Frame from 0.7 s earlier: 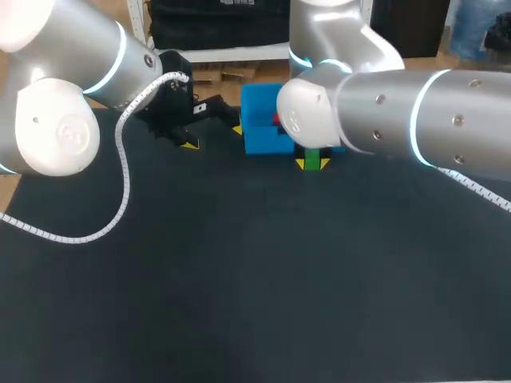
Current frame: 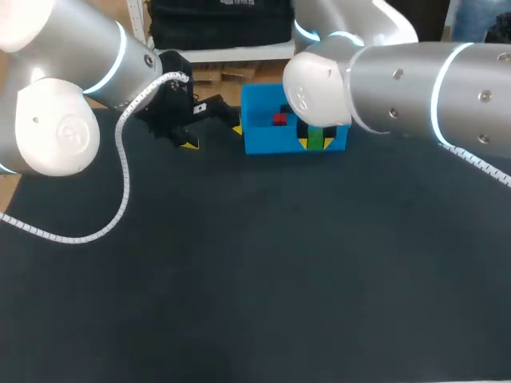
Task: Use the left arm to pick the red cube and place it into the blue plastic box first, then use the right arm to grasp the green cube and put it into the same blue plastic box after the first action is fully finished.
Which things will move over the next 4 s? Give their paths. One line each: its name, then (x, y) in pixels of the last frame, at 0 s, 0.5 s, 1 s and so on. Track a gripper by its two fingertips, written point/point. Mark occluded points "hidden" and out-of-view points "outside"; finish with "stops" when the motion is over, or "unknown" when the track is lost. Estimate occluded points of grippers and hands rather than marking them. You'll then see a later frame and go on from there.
green cube: (315, 139) (317, 121) (318, 103) (317, 85) (314, 68) hidden hidden hidden hidden
robot's right gripper: (308, 147)/(322, 147) (307, 132)/(322, 132) (307, 108)/(322, 108) (308, 93)/(324, 94) (306, 74)/(321, 75) (309, 63)/(324, 63) (313, 65)/(328, 65) (316, 68)/(331, 68) (316, 73)/(331, 73)

